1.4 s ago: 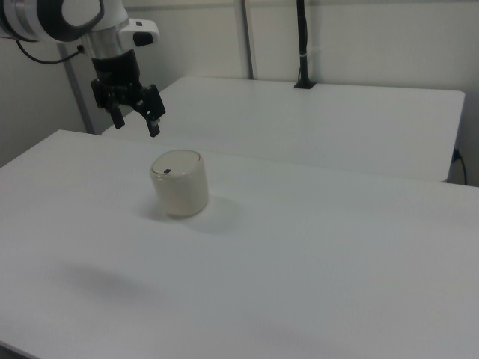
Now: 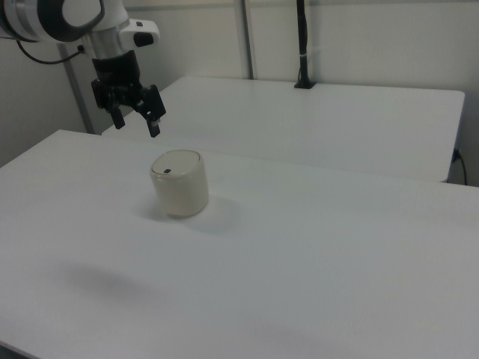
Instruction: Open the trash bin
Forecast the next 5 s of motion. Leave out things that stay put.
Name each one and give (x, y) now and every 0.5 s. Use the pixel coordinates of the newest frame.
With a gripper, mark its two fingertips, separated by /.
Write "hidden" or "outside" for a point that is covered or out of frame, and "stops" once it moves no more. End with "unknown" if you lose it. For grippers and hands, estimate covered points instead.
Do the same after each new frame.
cream hinged bin lid: (176, 162) (176, 162) (176, 162) (176, 162) (176, 162) (176, 162) (176, 162) (178, 162) (179, 159) (179, 154) (180, 147)
gripper: (155, 135)/(123, 128) (160, 135)/(128, 128) (167, 135)/(141, 126) (162, 135)/(153, 127) (158, 142)/(158, 141) (163, 153)/(163, 153) (169, 163)/(169, 163) (170, 164)/(170, 164) (171, 164)/(170, 164) (172, 162)/(172, 162) (181, 134)/(181, 133)

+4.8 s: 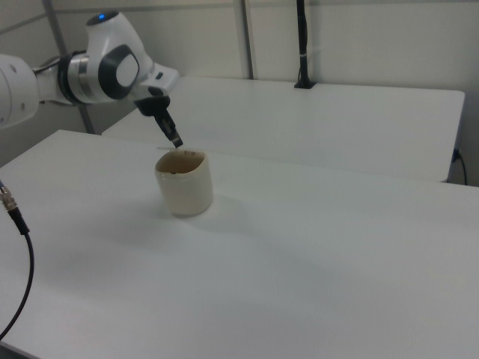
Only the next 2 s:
cream hinged bin lid: (180, 150) (182, 142) (183, 136) stops
gripper: (180, 146)/(180, 145) (177, 120)/(173, 114) (169, 118)/(149, 104) (171, 124)/(138, 120) (166, 138)/(129, 137)

